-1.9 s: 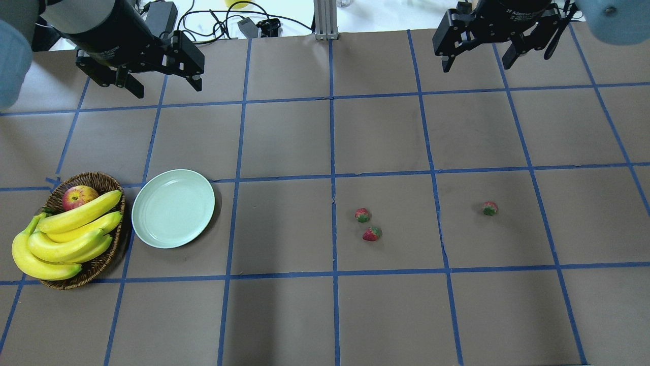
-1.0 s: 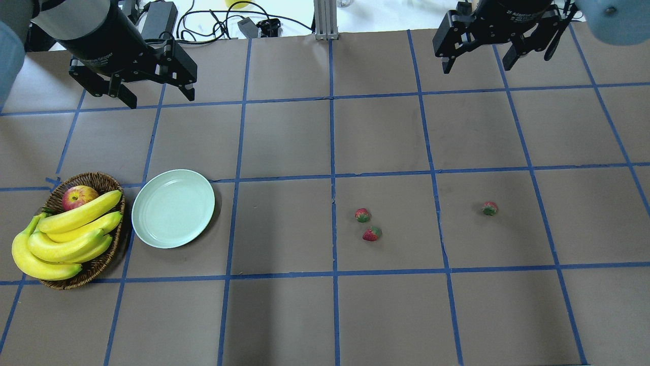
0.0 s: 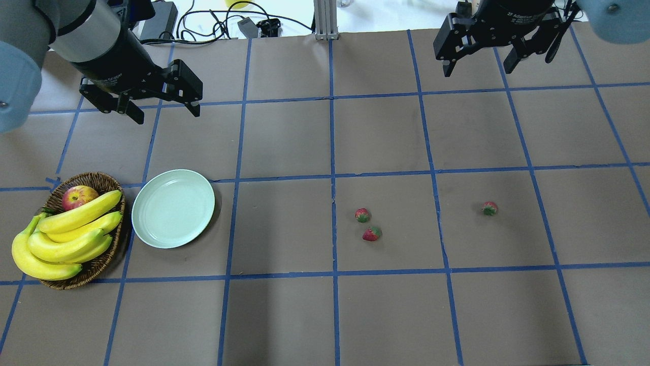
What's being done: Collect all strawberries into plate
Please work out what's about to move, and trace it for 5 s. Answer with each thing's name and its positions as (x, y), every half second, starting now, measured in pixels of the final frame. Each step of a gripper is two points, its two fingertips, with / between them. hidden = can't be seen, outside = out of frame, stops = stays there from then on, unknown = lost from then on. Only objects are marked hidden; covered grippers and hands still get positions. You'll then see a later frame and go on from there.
red strawberry: (363, 215) (363, 215) (363, 215) (363, 215) (363, 215) (361, 213) (354, 208) (319, 204) (292, 206) (290, 210) (290, 211)
robot's left gripper: (146, 120)/(197, 112) (147, 121)/(198, 114) (147, 120)/(198, 113) (146, 119)/(197, 112) (145, 119)/(196, 112) (144, 119)/(196, 112) (144, 117)/(195, 110) (136, 116)/(189, 108) stops
robot's right gripper: (448, 73)/(504, 70) (425, 86)/(478, 84) (357, 130)/(402, 129) (343, 182)/(382, 182) (347, 210)/(382, 210) (349, 217)/(373, 218) (353, 215)/(365, 216) (312, 202)/(325, 204) (279, 207)/(292, 210) (277, 203)/(312, 208) (336, 203)/(375, 205)

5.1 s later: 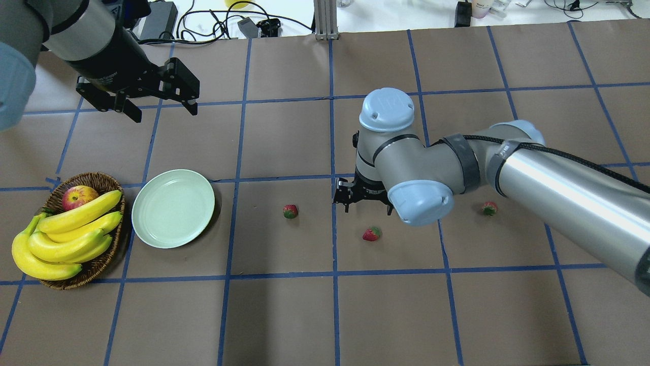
red strawberry: (290, 211) (290, 211) (290, 211) (290, 211) (290, 211) (290, 211) (284, 200) (276, 185) (260, 174) (217, 175) (175, 177)
red strawberry: (372, 234) (372, 234) (374, 233) (374, 224) (370, 209) (360, 201) (351, 197) (342, 194) (331, 192) (315, 196) (298, 200)
robot's left gripper: (143, 118)/(194, 111) (200, 147)/(243, 141) (247, 188)/(285, 182) (268, 205)/(303, 199) (267, 208)/(300, 201) (280, 214)/(303, 210) (284, 213)/(303, 210) (287, 206)/(299, 204) (254, 165)/(267, 164) (200, 149)/(212, 147) (168, 169)/(180, 169)
robot's right gripper: (347, 209)/(386, 212) (360, 231)/(394, 234) (367, 235)/(385, 237) (366, 224)/(380, 225) (364, 211)/(378, 212) (356, 205)/(370, 207) (344, 195)/(357, 198) (336, 193)/(349, 196) (325, 192)/(338, 196) (295, 197)/(307, 201) (286, 205)/(302, 210)

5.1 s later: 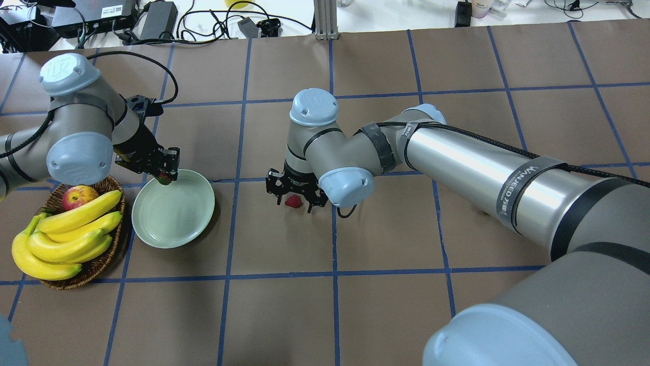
red strawberry: (164, 177) (164, 203) (163, 224) (162, 236) stops
red strawberry: hidden (490, 208) (490, 208) (490, 208) (489, 208) (489, 208) (487, 209) (475, 200) (434, 189) (390, 183) (385, 182)
robot's left gripper: (164, 177)/(176, 177) (165, 202)/(176, 201) (159, 199)/(183, 198) (189, 170)/(227, 166) (245, 188)/(281, 176) (274, 208)/(305, 191) (276, 211)/(307, 195) (277, 212)/(303, 200) (279, 210)/(302, 198) (282, 208)/(304, 198) (286, 209)/(303, 202)
robot's right gripper: (283, 203)/(307, 209) (301, 181)/(336, 187) (370, 149)/(407, 152) (447, 178)/(483, 179) (467, 198)/(500, 198) (467, 211)/(497, 211) (474, 213)/(492, 213) (472, 205)/(486, 206) (418, 188)/(431, 191) (381, 185)/(394, 189) (377, 184)/(389, 188)

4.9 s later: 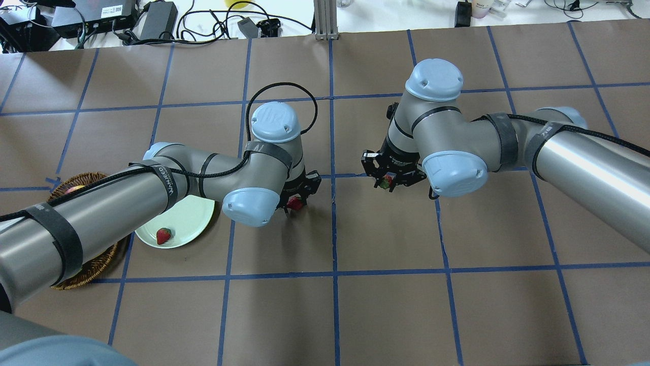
red strawberry: (295, 203) (292, 201) (273, 187) (219, 179) (182, 188) (172, 197) (169, 189) (169, 191) (169, 192) (170, 193) hidden
red strawberry: (386, 182) (383, 181) (382, 181) (352, 186) (306, 202) (291, 214) stops
robot's left gripper: (286, 209)/(303, 201) (287, 209)/(301, 203) (266, 193)/(281, 187) (211, 182)/(228, 179) (172, 192)/(188, 192) (161, 201)/(182, 202) (151, 186)/(187, 187) (194, 177)/(228, 182) (256, 180)/(287, 189) (281, 196)/(312, 208) (279, 205)/(311, 217)
robot's right gripper: (378, 185)/(390, 188) (375, 184)/(387, 188) (374, 183)/(386, 187) (345, 188)/(357, 192) (291, 208)/(303, 212) (276, 211)/(300, 219) (305, 186)/(344, 195) (377, 142)/(426, 150) (416, 96)/(474, 101) (416, 77)/(472, 80) (416, 78)/(472, 80)

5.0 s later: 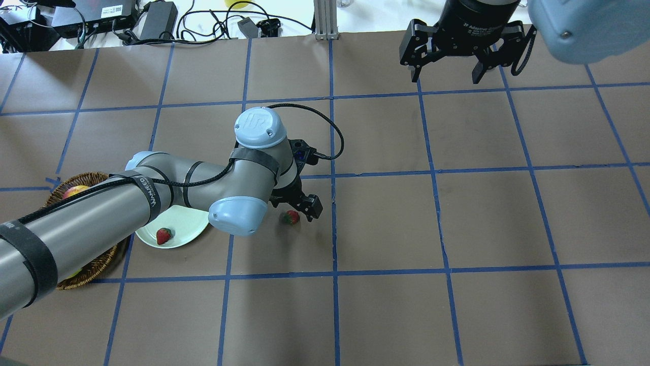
red strawberry: (291, 217) (291, 217) (291, 217) (291, 217) (290, 216) (259, 190) (206, 168) (172, 168) (167, 180) (168, 196) (169, 206)
robot's left gripper: (279, 205)/(311, 217) (284, 211)/(313, 222) (284, 211)/(310, 222) (283, 214)/(305, 223) (287, 216)/(299, 221) (263, 195)/(275, 198) (208, 173)/(220, 174) (174, 173)/(187, 174) (167, 184)/(180, 185) (168, 201)/(180, 201) (160, 203)/(185, 202)

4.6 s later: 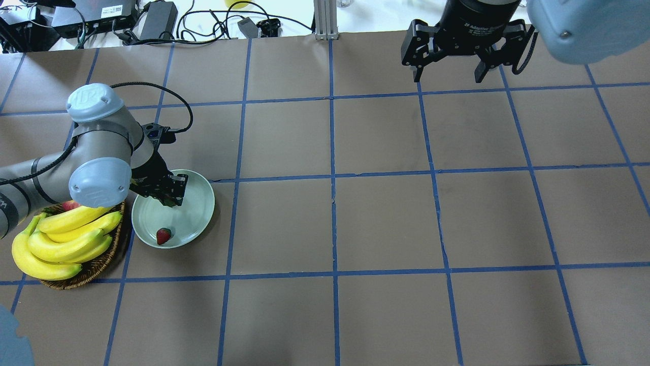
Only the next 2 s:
red strawberry: (169, 198) (170, 207) (170, 216) stops
robot's left gripper: (168, 202)/(180, 202) (157, 201)/(186, 201) (139, 175)/(178, 173) (129, 134)/(176, 131) (140, 105)/(196, 106)

